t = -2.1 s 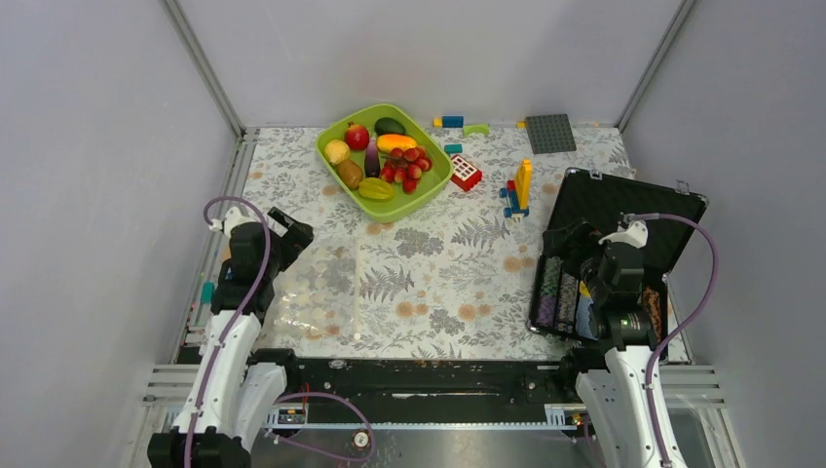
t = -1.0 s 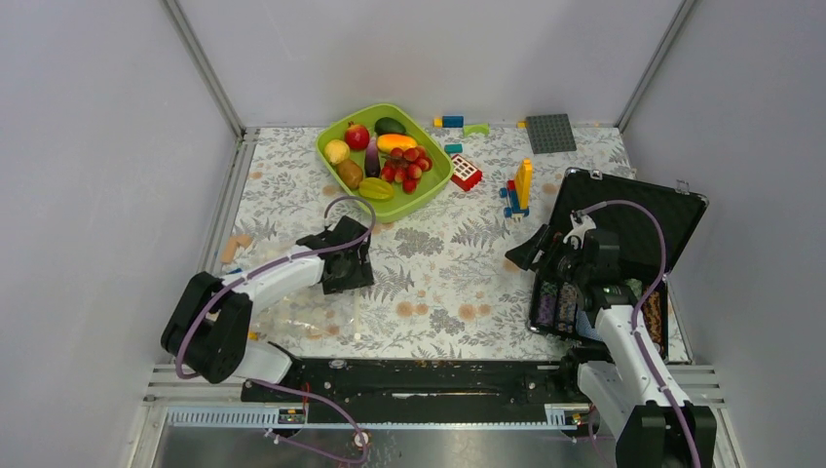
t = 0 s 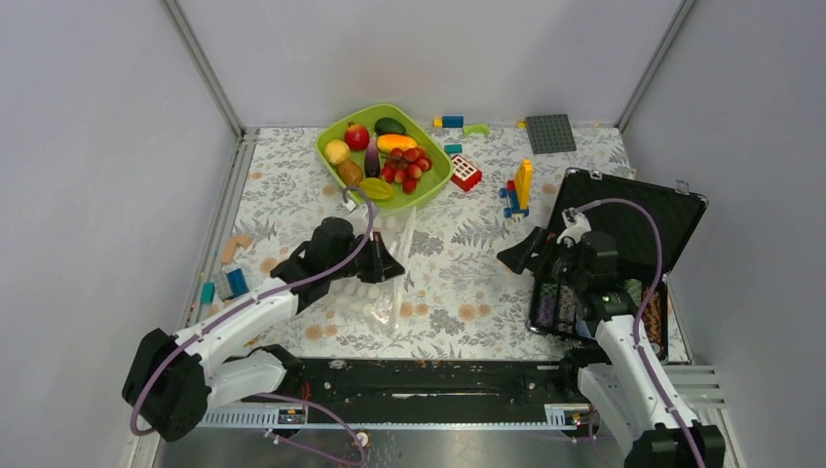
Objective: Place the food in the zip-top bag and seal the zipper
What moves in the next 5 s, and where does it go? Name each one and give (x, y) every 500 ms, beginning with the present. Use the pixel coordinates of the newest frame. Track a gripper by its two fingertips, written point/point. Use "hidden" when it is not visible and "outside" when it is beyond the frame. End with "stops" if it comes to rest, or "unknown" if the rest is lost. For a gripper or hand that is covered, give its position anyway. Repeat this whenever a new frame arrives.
clear zip-top bag: (369, 271) (385, 274) (387, 274) (387, 277) (385, 278) (385, 278) (383, 281) (382, 286) (382, 286) (386, 294) (388, 302)
robot's left gripper: (403, 269)/(404, 269) (426, 276)/(427, 276) (429, 277)/(430, 277) (428, 281)/(428, 281) (423, 280)/(424, 280) (424, 276)/(424, 277) (425, 277)/(425, 277) (426, 279)/(427, 280) (424, 280)/(424, 280) (400, 265)/(423, 270) (403, 268)/(431, 275)
robot's right gripper: (498, 254)/(521, 261) (445, 263)/(470, 257) (429, 256)/(455, 252) (423, 251)/(448, 251) (425, 248)/(449, 249) (427, 252)/(451, 253) (422, 255)/(444, 256) (419, 242)/(440, 245) (424, 247)/(424, 247) (422, 254)/(422, 254) (424, 258)/(424, 258)

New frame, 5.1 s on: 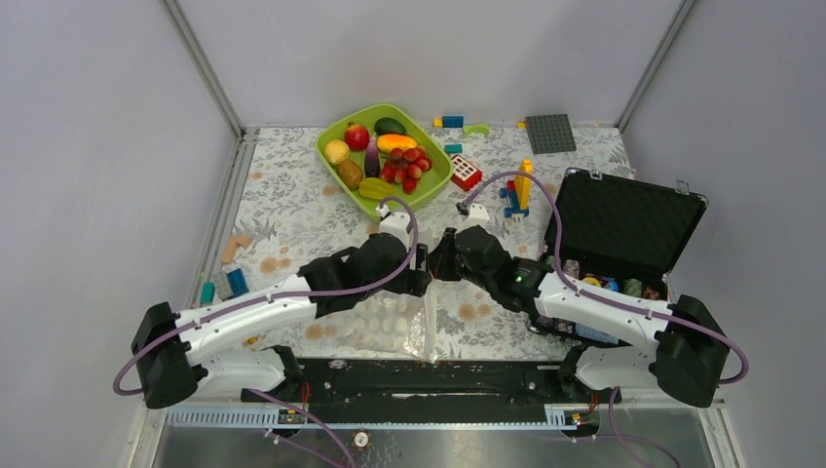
clear zip-top bag: (388, 304) (388, 300) (390, 289) (388, 278) (385, 267) (383, 266) (375, 273) (367, 272) (360, 267) (343, 257) (338, 259)
robot's left gripper: (401, 269)/(429, 276) (397, 272)/(420, 277) (383, 279)/(397, 281) (376, 269)/(377, 269) (348, 252)/(349, 252) (351, 261)/(352, 261) (347, 261)/(348, 261) (347, 260)/(348, 260) (324, 246)/(325, 246) (308, 239)/(309, 238) (299, 241)/(300, 241)
robot's right gripper: (424, 259)/(424, 259) (427, 256)/(427, 256) (434, 256)/(434, 256) (434, 258)/(434, 258) (423, 254)/(423, 254) (434, 251)/(434, 251) (429, 254)/(430, 253) (401, 279)/(404, 235) (416, 210)/(450, 193) (418, 181)/(454, 184) (396, 169)/(429, 167)

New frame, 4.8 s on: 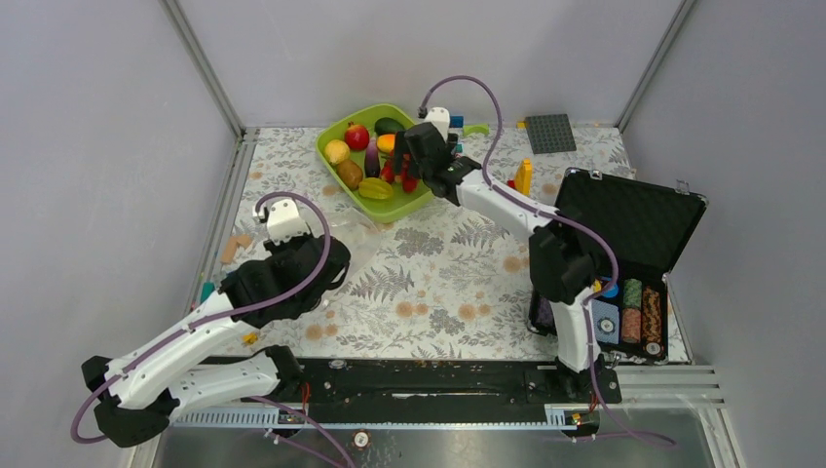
clear zip-top bag: (341, 257) (336, 260) (340, 259) (356, 254) (373, 252) (375, 252) (372, 253) (369, 253) (368, 255) (365, 260) (365, 265)
green plastic tray: (385, 162) (390, 167) (421, 195) (449, 224) (458, 230) stops
bunch of small red fruit: (405, 168) (411, 177) (442, 208) (469, 239) (473, 248) (472, 247) (472, 245) (471, 242) (435, 229) (402, 234) (401, 261)
brown kiwi: (350, 173) (356, 178) (386, 203) (413, 230) (419, 237) stops
yellow-green starfruit: (376, 189) (381, 195) (408, 225) (438, 258) (445, 268) stops
red pomegranate: (357, 136) (364, 140) (400, 163) (431, 186) stops
yellow pear: (337, 151) (343, 155) (375, 176) (407, 200) (413, 206) stops
purple eggplant: (372, 158) (378, 163) (410, 188) (438, 217) (444, 224) stops
dark green avocado: (390, 127) (397, 132) (433, 157) (465, 183) (472, 189) stops
orange mango: (396, 142) (403, 148) (440, 176) (469, 204) (475, 210) stops
robot's left gripper: (303, 240)/(304, 240) (299, 241)/(300, 241) (302, 242)/(302, 241) (321, 240)/(322, 240) (356, 233)/(357, 232) (352, 235)/(353, 235) (352, 235)/(353, 235) (356, 240)/(357, 240) (362, 241)/(362, 241) stops
robot's right gripper: (401, 161)/(436, 162) (392, 190)/(423, 184) (413, 233)/(442, 227) (444, 276)/(475, 274) (460, 244)/(495, 236) (463, 245)/(494, 230) (470, 241)/(484, 235) (481, 233)/(496, 229) (449, 221)/(461, 217) (412, 225)/(419, 220) (410, 251)/(416, 247)

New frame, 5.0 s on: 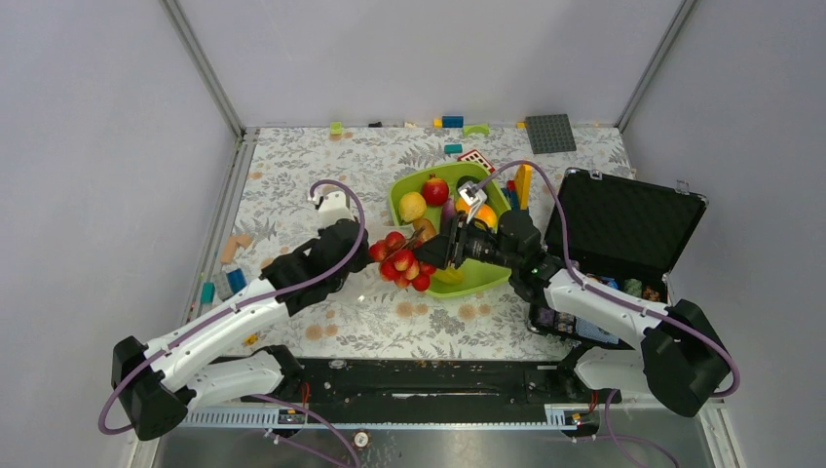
bunch of small red fruit: (401, 261) (406, 280) (407, 283) (403, 270) (402, 270) (400, 268) (398, 266) (381, 271) (373, 271) stops
robot's left gripper: (365, 242)/(366, 242) (364, 242)/(364, 242) (371, 243)/(372, 242) (387, 246)/(388, 246) (387, 247)/(387, 247) (386, 248)/(386, 248) (387, 248)/(388, 248) (380, 245)/(381, 245) (358, 242)/(359, 241) (347, 243)/(347, 243) (347, 243)/(348, 243)
robot's right gripper: (410, 252)/(416, 248) (415, 274)/(422, 268) (416, 279)/(424, 271) (408, 260)/(419, 255) (404, 265)/(417, 259) (400, 259)/(414, 253) (398, 256)/(414, 253) (380, 260)/(412, 247) (407, 237)/(442, 225) (439, 228)/(475, 228) (416, 228)/(448, 229)

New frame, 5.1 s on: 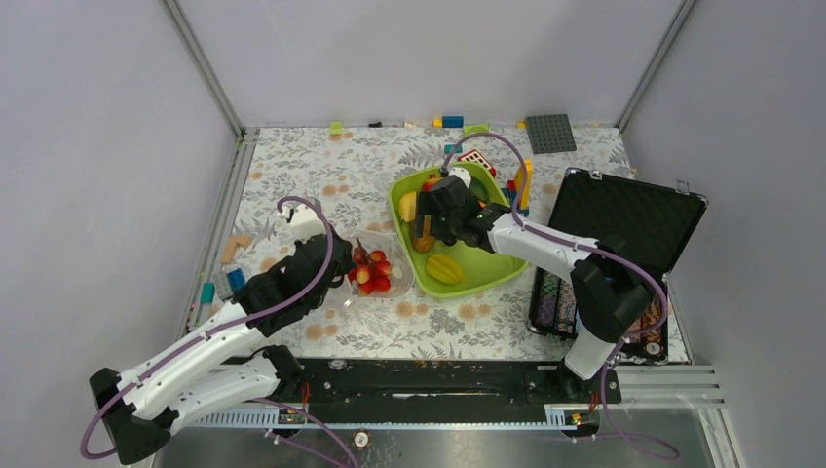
brown kiwi: (423, 234) (423, 234) (423, 234) (424, 234) (425, 230) (421, 220) (389, 247) (378, 260) (381, 262) (377, 276) (375, 282)
robot's right gripper: (415, 228)/(447, 230) (409, 227)/(440, 229) (409, 230)/(439, 232) (411, 235)/(437, 237) (416, 234)/(439, 236) (409, 222)/(428, 218) (377, 260)/(382, 246) (374, 276)/(388, 260) (376, 275)/(397, 256) (374, 275)/(399, 252) (402, 251)/(433, 233)

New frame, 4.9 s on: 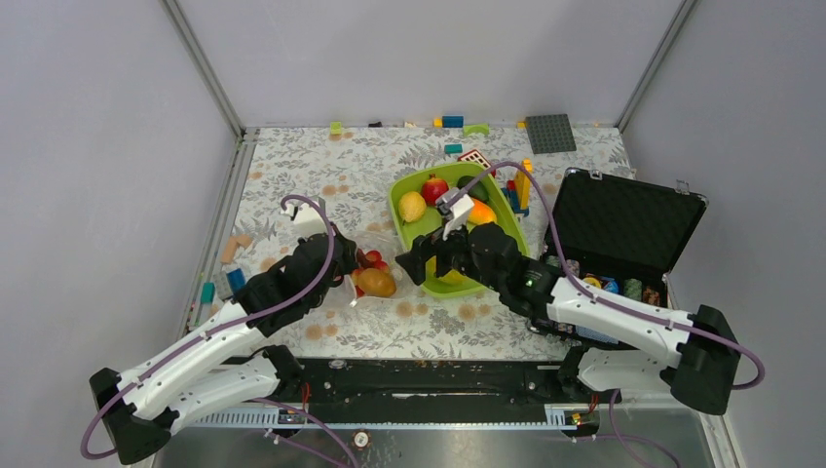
yellow-green starfruit: (445, 269) (445, 269) (445, 269) (445, 269) (445, 268) (445, 262) (444, 243) (429, 242) (396, 257) (390, 274) (385, 279)
robot's right gripper: (396, 257)/(425, 236) (423, 253)/(458, 242) (426, 265)/(459, 257) (427, 270)/(459, 262) (430, 276)/(461, 267) (435, 274)/(455, 268) (433, 258)/(453, 252) (423, 256)/(439, 244) (394, 279)/(404, 263) (378, 277)/(400, 256) (378, 279)/(402, 256)

